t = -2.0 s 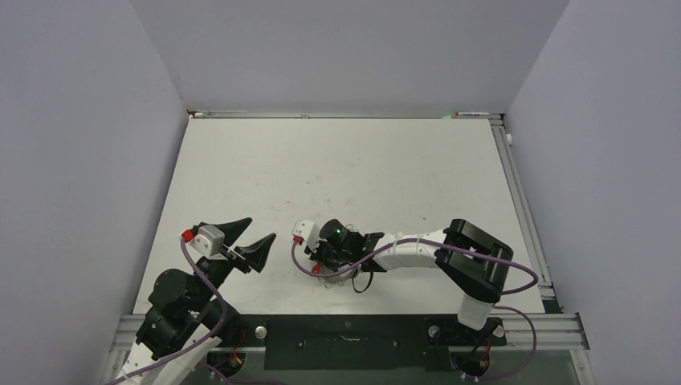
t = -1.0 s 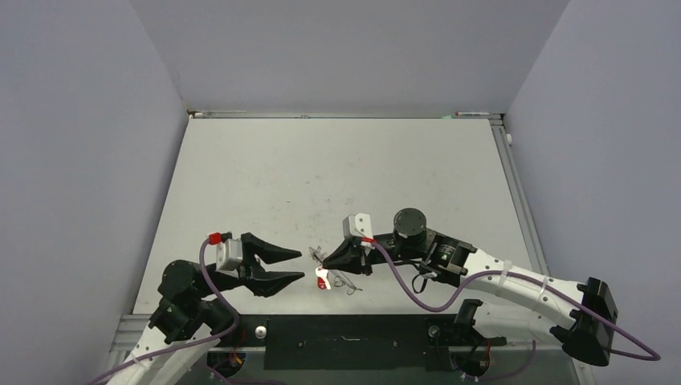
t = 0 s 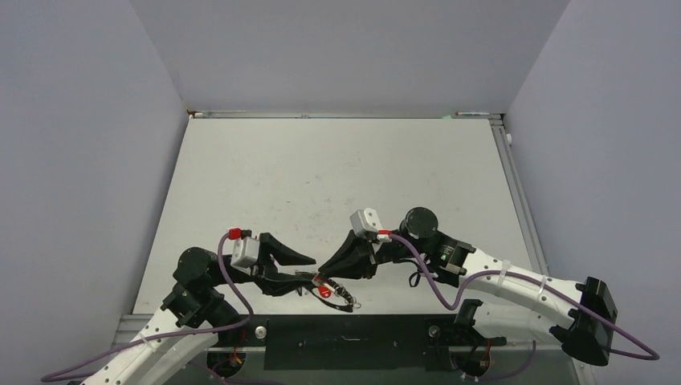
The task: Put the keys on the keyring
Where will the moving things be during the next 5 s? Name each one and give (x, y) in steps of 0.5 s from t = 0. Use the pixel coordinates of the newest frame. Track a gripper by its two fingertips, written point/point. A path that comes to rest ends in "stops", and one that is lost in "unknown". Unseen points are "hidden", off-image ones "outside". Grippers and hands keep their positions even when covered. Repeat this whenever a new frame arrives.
large flat metal keyring: (329, 291) (325, 287) (328, 279) (325, 272) (315, 252) (307, 243) (304, 241) stops
key with red tag: (323, 288) (315, 285) (313, 282) (311, 271) (307, 250) (308, 242) (310, 246) (311, 245) stops
key with black tag: (300, 289) (299, 283) (297, 286) (297, 278) (287, 268) (280, 260) (274, 257) stops
robot's left gripper: (316, 262)/(315, 279) (315, 264)/(315, 275) (312, 269)/(312, 272) (309, 261)/(309, 264) (303, 239)/(304, 241) (297, 228)/(298, 230) stops
robot's right gripper: (320, 274)/(319, 270) (313, 270)/(312, 266) (313, 270)/(310, 259) (325, 262)/(323, 234) (317, 269)/(322, 247) (309, 261)/(319, 243) (310, 260)/(323, 243) (306, 257)/(319, 241) (303, 252)/(317, 237) (300, 249)/(314, 235) (302, 242)/(311, 235)

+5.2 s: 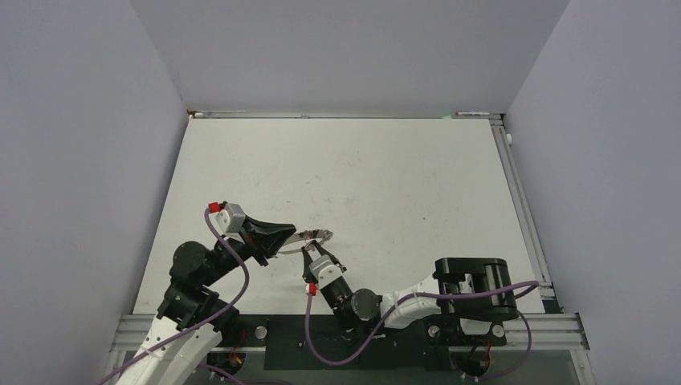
large flat metal keyring: (301, 240) (301, 242) (301, 243) (307, 256) (316, 270) (302, 258) (308, 267) (310, 275) (310, 281) (315, 275) (305, 269)
key with red tag: (309, 240) (312, 241) (316, 242) (316, 251) (315, 259) (312, 250) (312, 251) (311, 251) (311, 251) (308, 251) (299, 247)
key with black tag: (272, 255) (272, 258) (271, 260) (285, 270) (304, 284) (278, 263) (288, 280) (292, 297) (293, 311) (317, 300) (307, 295)
robot's left gripper: (294, 225)/(295, 227) (293, 225)/(294, 227) (294, 226)/(295, 227) (283, 218)/(295, 236) (291, 233)/(300, 256) (304, 242)/(308, 264) (309, 252)/(310, 262) (310, 248)/(313, 263) (310, 252)/(312, 261) (309, 257)/(309, 260) (301, 253)/(301, 256)
robot's right gripper: (303, 245)/(312, 239) (306, 245)/(315, 238) (311, 243)/(318, 235) (306, 259)/(310, 250) (314, 269)/(316, 259) (310, 262)/(312, 253) (310, 262)/(313, 253) (309, 264)/(312, 255) (308, 263)/(311, 254) (306, 263)/(310, 254) (298, 260)/(306, 239)

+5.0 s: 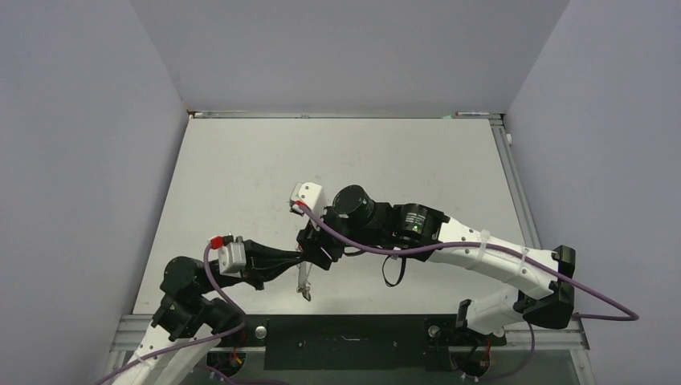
large flat metal keyring: (305, 269) (297, 269) (315, 273) (314, 274) (314, 274) (314, 274) (314, 274) (314, 274) (315, 271) (318, 257) (322, 245)
key with red tag: (300, 248) (287, 239) hidden hidden hidden hidden hidden hidden hidden hidden hidden
key with black tag: (306, 295) (317, 299) (342, 288) (342, 283) hidden hidden hidden hidden (344, 283) (348, 271) (351, 261)
robot's left gripper: (301, 253)/(302, 256) (287, 240)/(288, 243) (285, 222)/(286, 224) (258, 204)/(281, 217) (249, 206)/(274, 217) (246, 206)/(272, 216) (248, 206)/(274, 217) (249, 206)/(274, 217) (249, 206)/(274, 217) (252, 207)/(276, 218) (260, 211)/(281, 218)
robot's right gripper: (299, 260)/(306, 241) (289, 257)/(298, 221) (314, 247)/(330, 218) (308, 268)/(326, 253) (288, 286)/(303, 271) (295, 282)/(310, 266) (311, 271)/(333, 252) (315, 268)/(333, 255) (320, 270)/(336, 259) (324, 271)/(338, 261) (331, 248)/(346, 241)

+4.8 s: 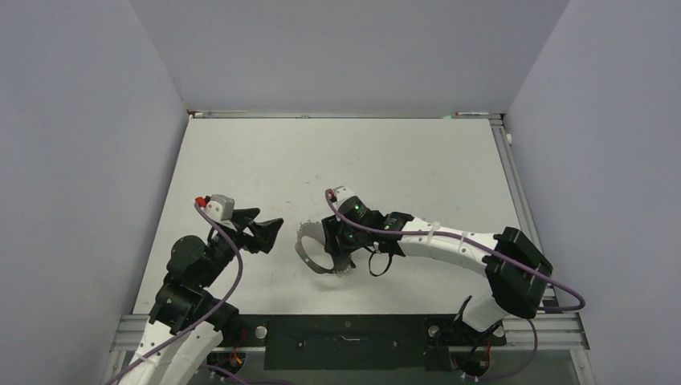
large flat metal keyring: (320, 248) (325, 239) (322, 235) (322, 229) (322, 221) (317, 217) (316, 224) (316, 229) (315, 226) (314, 219) (304, 259)
key with red tag: hidden hidden (350, 249) (347, 249) (344, 250) hidden hidden hidden hidden hidden (296, 291)
key with black tag: (350, 263) (354, 258) (345, 258) hidden hidden hidden hidden hidden hidden (327, 242) (318, 288)
robot's left gripper: (259, 209)/(281, 218) (272, 224)/(290, 225) (294, 234)/(304, 231) (310, 226)/(311, 226) (304, 217)/(305, 217) (297, 214)/(298, 213) (295, 220)/(296, 219) (297, 220)/(298, 219) (278, 222)/(294, 206) (213, 213)/(244, 213) (220, 222)/(255, 229)
robot's right gripper: (327, 250)/(341, 243) (332, 242)/(346, 237) (328, 238)/(341, 234) (330, 237)/(343, 233) (326, 215)/(348, 204) (309, 268)/(328, 238) (309, 256)/(324, 236) (317, 239)/(319, 237) (316, 236)/(318, 233) (320, 211)/(323, 209) (312, 255)/(314, 253)

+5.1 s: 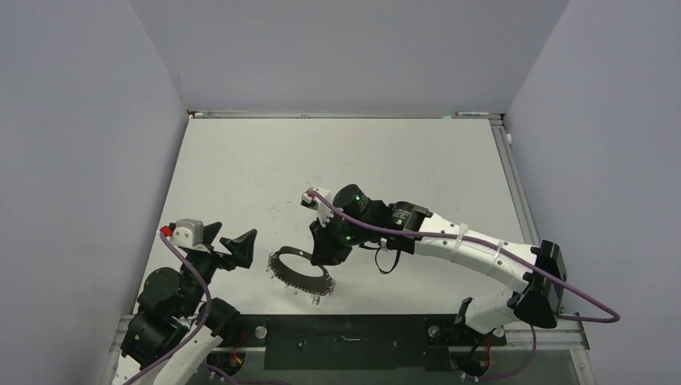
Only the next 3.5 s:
large flat metal keyring: (301, 270) (319, 261) (320, 257) (321, 254) stops
key with red tag: (296, 291) (304, 287) (304, 283) (304, 279) stops
key with black tag: (316, 300) (327, 302) (327, 297) (327, 293) stops
robot's right gripper: (312, 262)/(314, 260) (330, 252)/(332, 251) (333, 243)/(335, 243) (336, 235)/(345, 232) (341, 216)/(359, 208) (326, 256)/(347, 240) (348, 251)/(373, 238) (346, 223)/(379, 211)

